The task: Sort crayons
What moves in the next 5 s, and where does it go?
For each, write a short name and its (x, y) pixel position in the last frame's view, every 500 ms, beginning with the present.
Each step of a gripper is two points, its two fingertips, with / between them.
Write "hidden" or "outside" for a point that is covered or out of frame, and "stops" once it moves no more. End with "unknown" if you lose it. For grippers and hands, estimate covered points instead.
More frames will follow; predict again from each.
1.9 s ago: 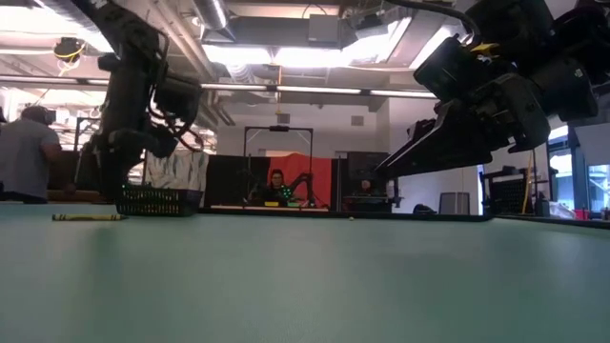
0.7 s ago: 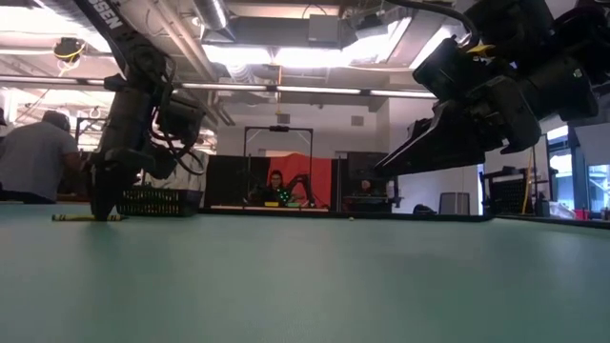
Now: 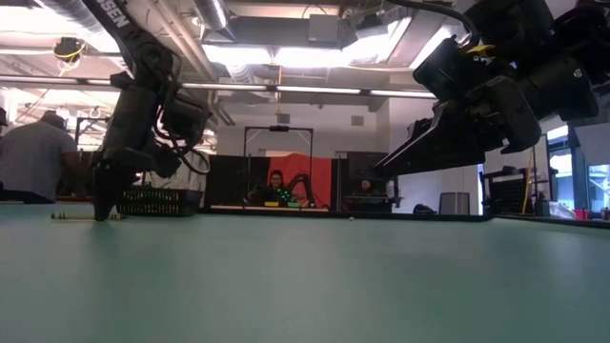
long yellow crayon: (89, 216) (147, 171) (158, 169) (161, 177) (160, 192) (159, 206) stops
robot's left gripper: (97, 219)/(97, 219) (158, 171)/(158, 171) (178, 158)/(178, 159) (172, 167)/(172, 167) (170, 165)/(171, 169) (194, 125)/(196, 126) (219, 80)/(218, 75) (223, 85)/(222, 79) (225, 88)/(224, 85) (208, 112)/(207, 110) (201, 120)/(200, 118)
robot's right gripper: (384, 172)/(375, 175) (385, 173)/(375, 175) (384, 172)/(375, 175) (384, 172)/(375, 174) (383, 170)/(374, 173) (380, 164)/(372, 169) (375, 156)/(369, 163) (362, 153)/(361, 158) (355, 134)/(356, 136) (408, 112)/(408, 112) (396, 124)/(396, 124)

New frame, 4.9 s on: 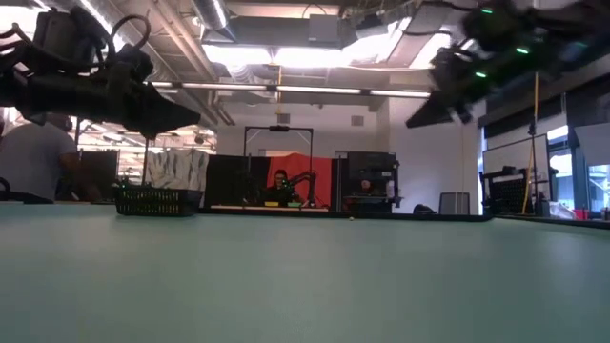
small yellow crayon piece: (351, 218) (351, 218) (351, 218) (351, 218) (351, 218) (331, 197) (307, 171) (282, 145) (251, 137) (219, 133) (198, 132)
robot's left gripper: (201, 118)/(200, 116) (201, 119)/(200, 117) (201, 119)/(200, 117) (201, 119)/(200, 117) (201, 119)/(201, 116) (201, 119)/(201, 117) (201, 119)/(201, 117) (202, 111)/(202, 108) (214, 48)/(212, 43) (215, 27)/(214, 22) (215, 24)/(213, 19)
robot's right gripper: (409, 127)/(409, 127) (357, 153)/(359, 153) (343, 185)/(353, 186) (344, 210)/(353, 212) (346, 220)/(355, 221) (353, 224)/(354, 224) (349, 208)/(349, 208) (286, 152)/(286, 152) (258, 124)/(258, 125) (218, 123)/(218, 124) (201, 134)/(202, 134)

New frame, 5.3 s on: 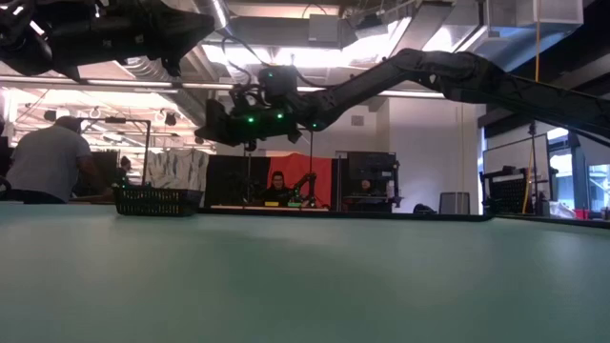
small yellow crayon piece: (196, 133) (200, 122) (222, 92) (231, 60) (214, 34) (213, 38) (225, 67) (226, 117) (242, 175) (227, 211) (212, 220)
robot's left gripper: (215, 26)/(213, 20) (215, 26)/(214, 21) (217, 36)/(216, 31) (216, 71)/(221, 71) (217, 53)/(221, 57) (217, 71)/(221, 71) (199, 141)/(200, 139) (198, 138)/(197, 136) (177, 167)/(174, 165) (178, 166)/(175, 165) (186, 161)/(185, 160)
robot's right gripper: (198, 131)/(198, 131) (191, 127)/(192, 127) (219, 91)/(219, 91) (241, 56)/(241, 57) (217, 31)/(217, 32) (215, 38)/(215, 38) (224, 66)/(224, 67) (228, 108)/(229, 109) (218, 160)/(218, 161) (220, 199)/(223, 200) (248, 149)/(251, 152)

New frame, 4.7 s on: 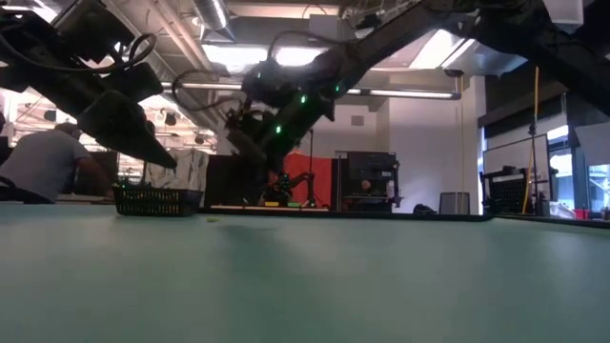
small yellow crayon piece: (212, 220) (212, 220) (212, 220) (212, 220) (209, 218) (197, 185) (183, 154) (175, 157) hidden hidden hidden
robot's left gripper: (178, 166)/(175, 165) (199, 165)/(198, 164) (216, 205)/(214, 206) (212, 224)/(211, 226) (211, 223)/(211, 224) (215, 151)/(215, 151) (180, 153)/(181, 153) (173, 153)/(178, 156) (231, 113)/(229, 110) (207, 102)/(202, 98) (184, 115)/(180, 110)
robot's right gripper: (221, 196)/(228, 198) (289, 163)/(290, 164) (324, 158)/(322, 160) (332, 168)/(330, 170) (332, 168)/(330, 170) (332, 169)/(330, 170) (332, 169)/(330, 170) (332, 169)/(330, 170) (323, 149)/(322, 151) (363, 118)/(363, 118) (402, 106)/(402, 107)

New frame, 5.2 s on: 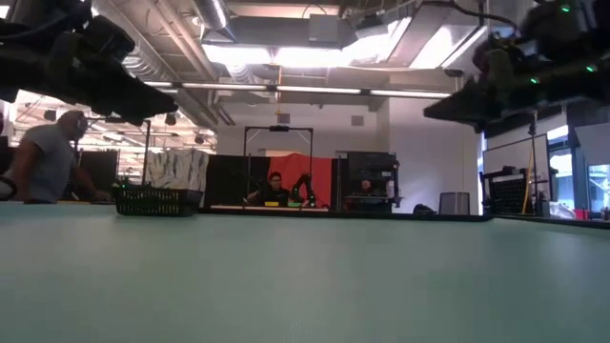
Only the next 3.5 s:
robot's left gripper: (179, 107)/(173, 101) (162, 103)/(154, 98) (157, 87)/(149, 81) stops
robot's right gripper: (422, 112)/(422, 112) (452, 113)/(452, 113) (467, 115)/(467, 115) stops

